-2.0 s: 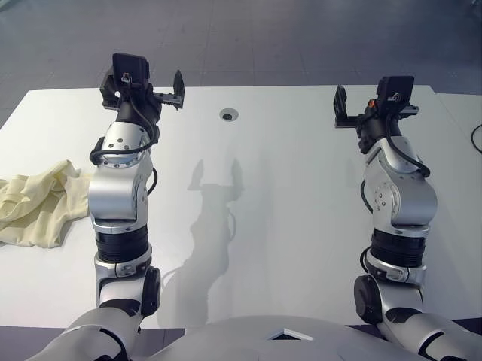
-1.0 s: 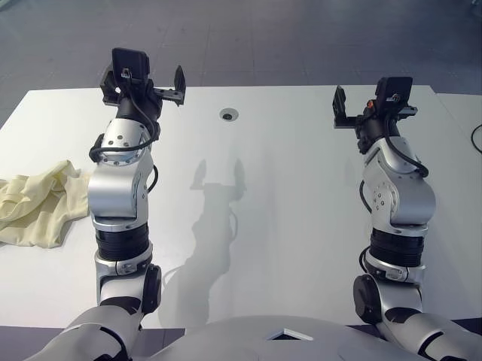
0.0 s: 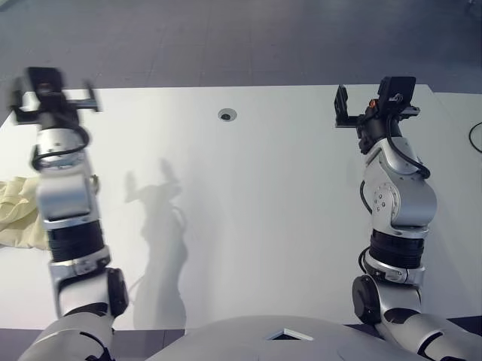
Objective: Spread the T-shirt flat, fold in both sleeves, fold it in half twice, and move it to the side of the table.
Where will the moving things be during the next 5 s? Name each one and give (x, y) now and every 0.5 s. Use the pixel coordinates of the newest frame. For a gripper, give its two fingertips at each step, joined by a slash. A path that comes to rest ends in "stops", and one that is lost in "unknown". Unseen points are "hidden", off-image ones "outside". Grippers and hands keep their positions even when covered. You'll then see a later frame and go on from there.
pale yellow T-shirt: (35, 205) (50, 197) (100, 188) (167, 193) (218, 197) (225, 198) (240, 198) (254, 196) stops
left gripper: (18, 78)/(87, 80) (22, 159)/(54, 150) (80, 175)/(120, 174) (143, 174)/(182, 180) (156, 117)/(203, 123) (123, 62)/(178, 77) (151, 83)/(192, 110) (212, 145)/(220, 192) (215, 165)/(210, 205) (221, 163)/(213, 200) (225, 170)/(218, 194)
right gripper: (341, 84)/(401, 84) (341, 86)/(400, 87) (341, 89)/(401, 89) (342, 95)/(401, 95) (293, 123)/(341, 112) (247, 190)/(270, 160) (276, 207)/(287, 169) (292, 198)/(304, 154) (297, 207)/(305, 165) (297, 205)/(305, 165) (297, 214)/(300, 174)

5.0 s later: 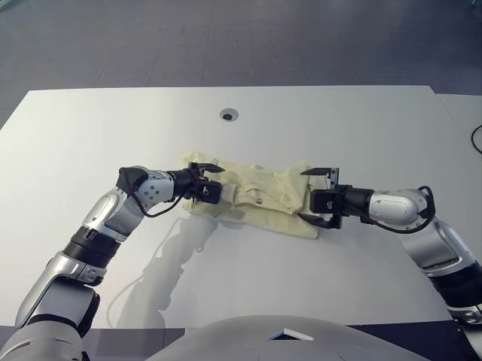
pale yellow T-shirt: (254, 196) (254, 196) (254, 196) (250, 169) (246, 141) (241, 96) (241, 70) (241, 84) (241, 124) (240, 164) (239, 188)
left gripper: (225, 170)/(218, 194) (224, 174)/(221, 180) (222, 174)/(221, 178) (211, 137)/(209, 142) (200, 101)/(198, 105) (197, 40)/(196, 44) (192, 11)/(191, 12) (189, 45)/(188, 46) (189, 120)/(187, 122) (188, 195)/(186, 199) (191, 237)/(188, 242)
right gripper: (297, 214)/(300, 174) (296, 210)/(295, 178) (291, 206)/(289, 193) (288, 150)/(288, 140) (285, 93)/(286, 87) (292, 47)/(294, 42) (302, 13)/(304, 12) (302, 48)/(305, 45) (297, 127)/(301, 121) (291, 206)/(297, 196) (287, 250)/(292, 239)

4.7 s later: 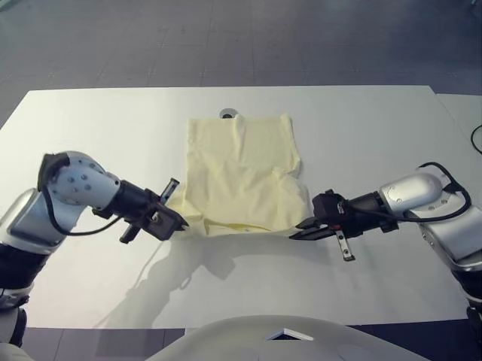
pale yellow T-shirt: (240, 180) (239, 193) (237, 203) (237, 205) (237, 205) (237, 205) (238, 205) (239, 205) (240, 205) (239, 205) (236, 205)
left gripper: (188, 225)/(185, 229) (194, 245)/(190, 251) (192, 227)/(185, 249) (195, 171)/(208, 206) (193, 140)/(218, 178) (192, 136)/(218, 173) (194, 137)/(219, 174) (194, 142)/(219, 179) (195, 148)/(220, 184) (195, 152)/(220, 187) (197, 154)/(222, 189)
right gripper: (289, 238)/(295, 226) (285, 258)/(290, 247) (300, 254)/(299, 231) (303, 207)/(307, 198) (296, 190)/(305, 189) (295, 196)/(301, 194) (304, 199)/(307, 197) (315, 202)/(318, 201) (324, 209)/(327, 207) (303, 208)/(306, 206) (276, 205)/(279, 203)

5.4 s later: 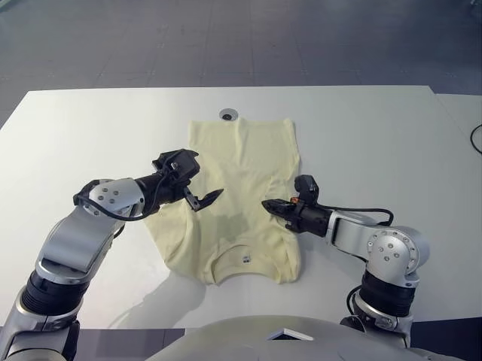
pale yellow T-shirt: (234, 204) (234, 204) (234, 204) (235, 204) (235, 204) (231, 203) (219, 196) stops
left gripper: (199, 154)/(224, 190) (169, 173)/(197, 197) (127, 205)/(154, 202) (139, 211)/(158, 210) (151, 217)/(163, 218) (154, 215)/(159, 218) (147, 182)/(151, 184) (160, 184)/(163, 187) (177, 202)/(180, 206) (191, 208)/(192, 213) (177, 190)/(187, 204)
right gripper: (261, 203)/(265, 202) (288, 174)/(307, 169) (308, 199)/(341, 201) (307, 200)/(340, 201) (306, 200)/(339, 202) (305, 198)/(338, 200) (307, 196)/(340, 199) (307, 197)/(340, 200) (305, 198)/(338, 200) (301, 197)/(334, 199) (300, 196)/(333, 198)

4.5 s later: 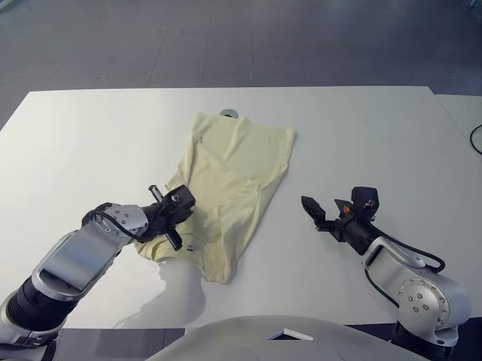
pale yellow T-shirt: (216, 195) (216, 195) (216, 195) (216, 195) (216, 195) (216, 195) (218, 194) (218, 194) (226, 195) (242, 195) (245, 193)
left gripper: (191, 208)/(192, 213) (177, 190)/(187, 204) (164, 172)/(182, 195) (159, 163)/(180, 188) (167, 174)/(178, 187) (177, 184)/(181, 188) (195, 177)/(198, 180) (154, 125)/(178, 138) (148, 125)/(182, 145) (152, 147)/(179, 177) (172, 190)/(185, 227)
right gripper: (301, 197)/(334, 199) (300, 196)/(333, 198) (300, 195)/(332, 198) (298, 194)/(331, 197) (298, 193)/(330, 195) (297, 193)/(329, 195) (295, 193)/(327, 195) (237, 214)/(265, 187) (251, 249)/(262, 210) (292, 244)/(299, 201) (310, 243)/(316, 201)

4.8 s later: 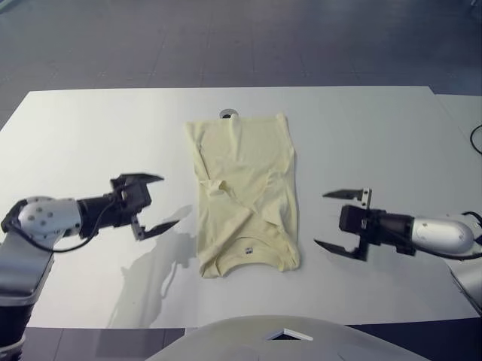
pale yellow T-shirt: (246, 193) (245, 193) (245, 194) (244, 194) (244, 193) (242, 193) (237, 209) (236, 231) (237, 225) (238, 210) (238, 203)
left gripper: (164, 178)/(180, 220) (184, 207)/(192, 238) (204, 236)/(203, 255) (213, 252)/(208, 264) (207, 251)/(202, 260) (198, 247)/(194, 255) (191, 264)/(187, 274) (179, 287)/(176, 301) (181, 261)/(181, 274) (193, 209)/(195, 217) (200, 172)/(202, 175)
right gripper: (314, 240)/(322, 196) (305, 248)/(308, 209) (295, 257)/(293, 223) (290, 261)/(285, 235) (292, 260)/(289, 246) (294, 259)/(291, 253) (292, 272)/(290, 264) (294, 286)/(294, 276) (294, 255)/(294, 246) (288, 210)/(289, 204) (283, 178)/(284, 175)

